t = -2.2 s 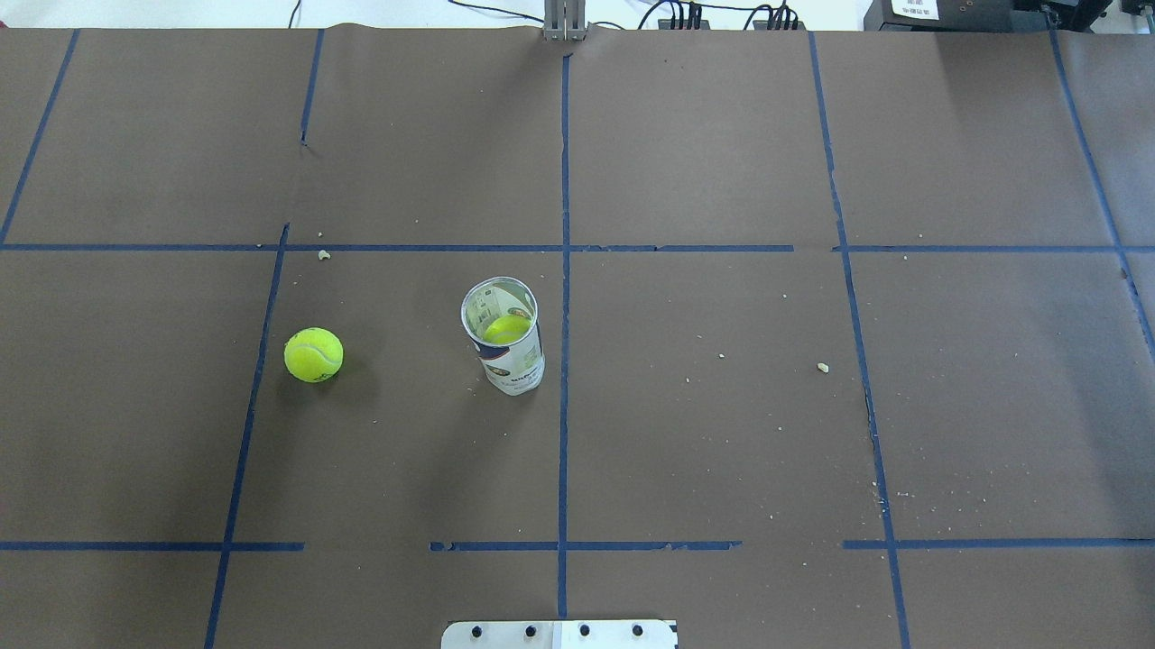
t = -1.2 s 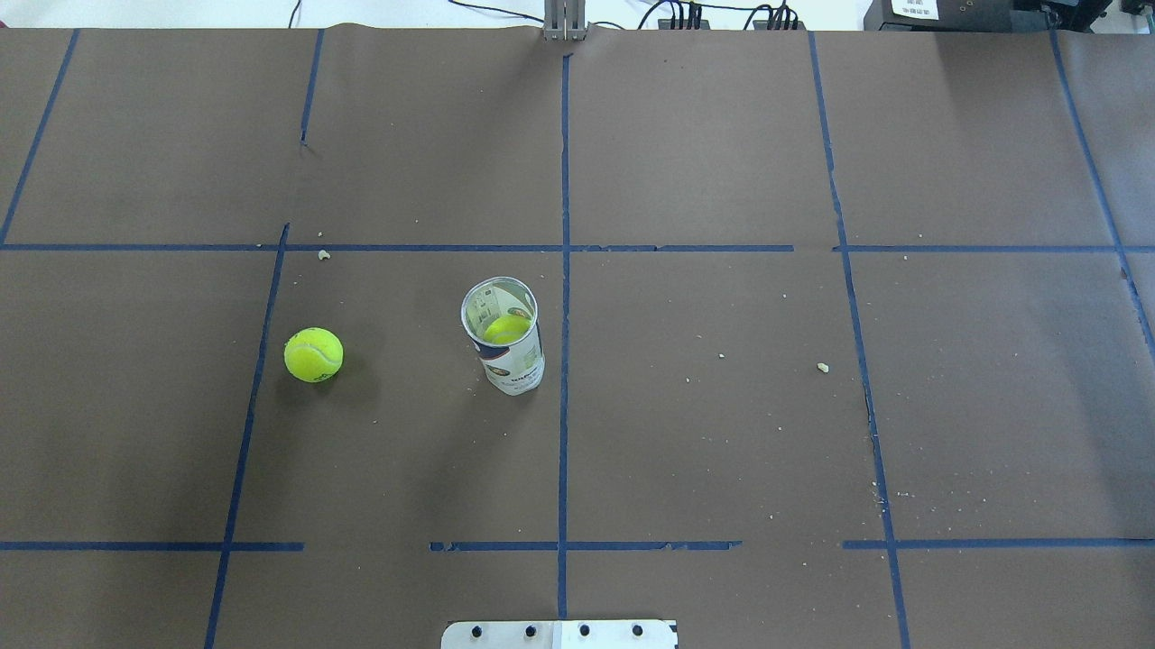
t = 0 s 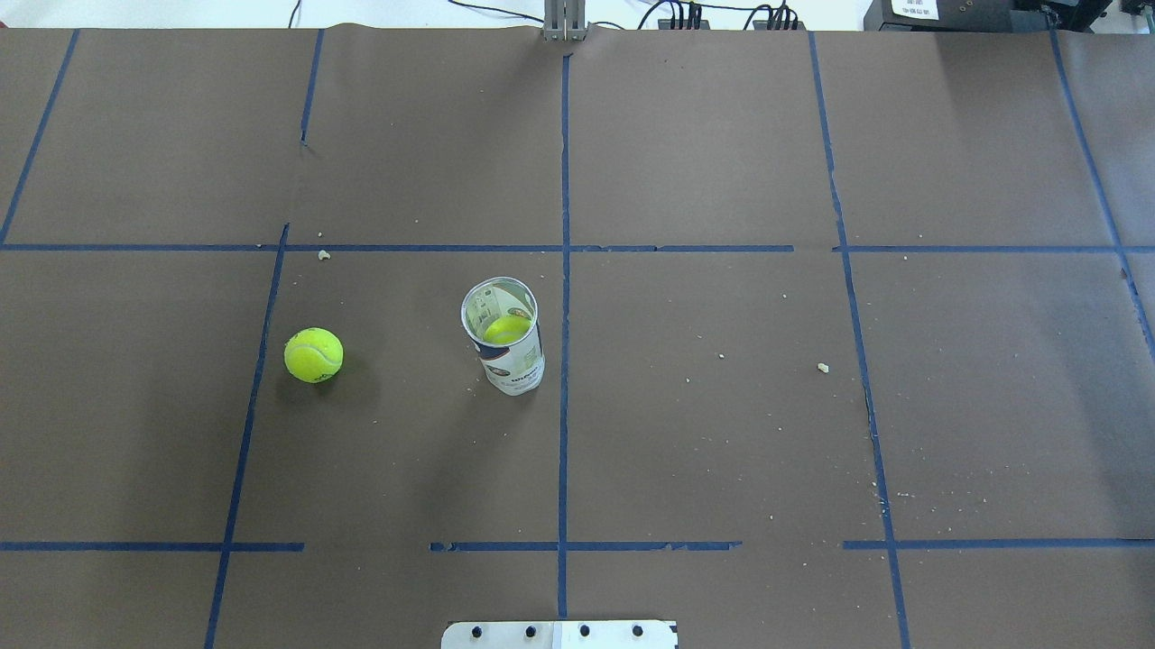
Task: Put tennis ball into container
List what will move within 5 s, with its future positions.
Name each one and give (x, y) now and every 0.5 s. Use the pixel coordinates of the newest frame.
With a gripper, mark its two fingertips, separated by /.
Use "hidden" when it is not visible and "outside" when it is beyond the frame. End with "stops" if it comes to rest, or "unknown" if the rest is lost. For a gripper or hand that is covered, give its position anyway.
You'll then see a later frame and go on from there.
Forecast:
yellow tennis ball: (314, 355) (314, 355) (314, 355) (314, 355) (314, 355) (315, 355) (314, 351) (306, 331) (342, 304) (421, 270) (485, 271)
robot's left gripper: outside (12, 184)/(88, 189) (174, 265)/(248, 258) (240, 322)/(311, 311) (265, 340)/(333, 331) (282, 360)/(348, 353) (298, 360)/(345, 355) (292, 342)/(343, 335) (295, 308)/(356, 297) (392, 282)/(455, 264) (459, 282)/(518, 263)

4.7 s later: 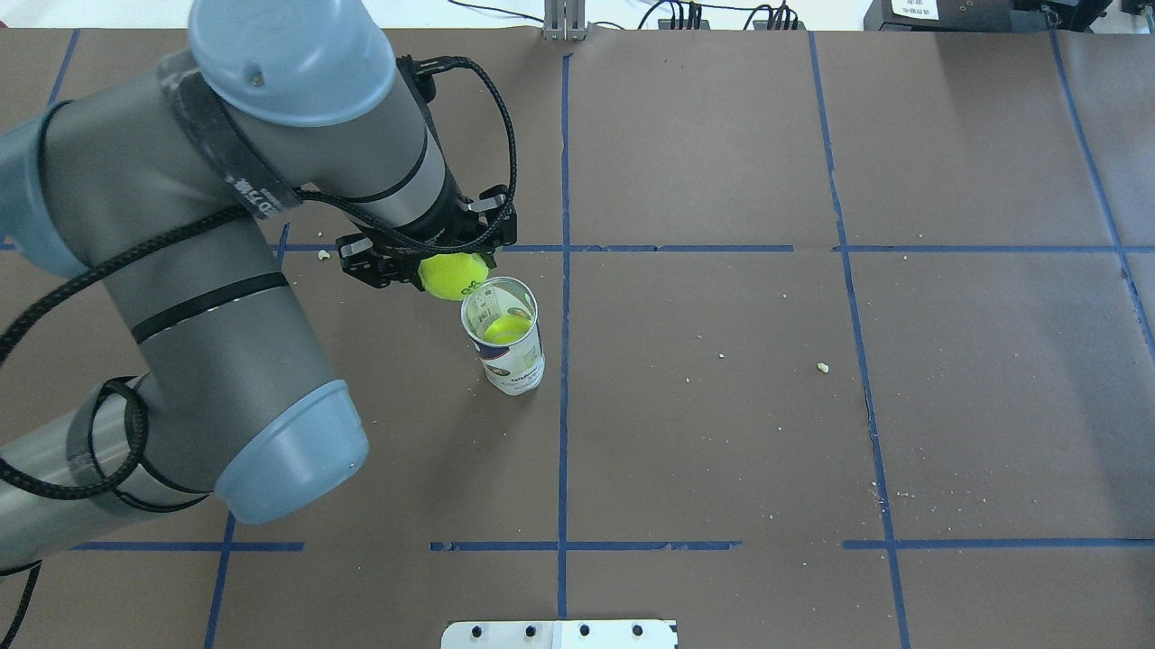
yellow tennis ball: (453, 269) (500, 276) (502, 298) (501, 307) (500, 317) stops
robot's left gripper: (426, 280)/(486, 261) (475, 289)/(534, 271) (472, 304)/(531, 286) (467, 307)/(533, 287) (456, 309)/(541, 284) (380, 286)/(471, 273) (170, 198)/(258, 214) outside outside outside outside

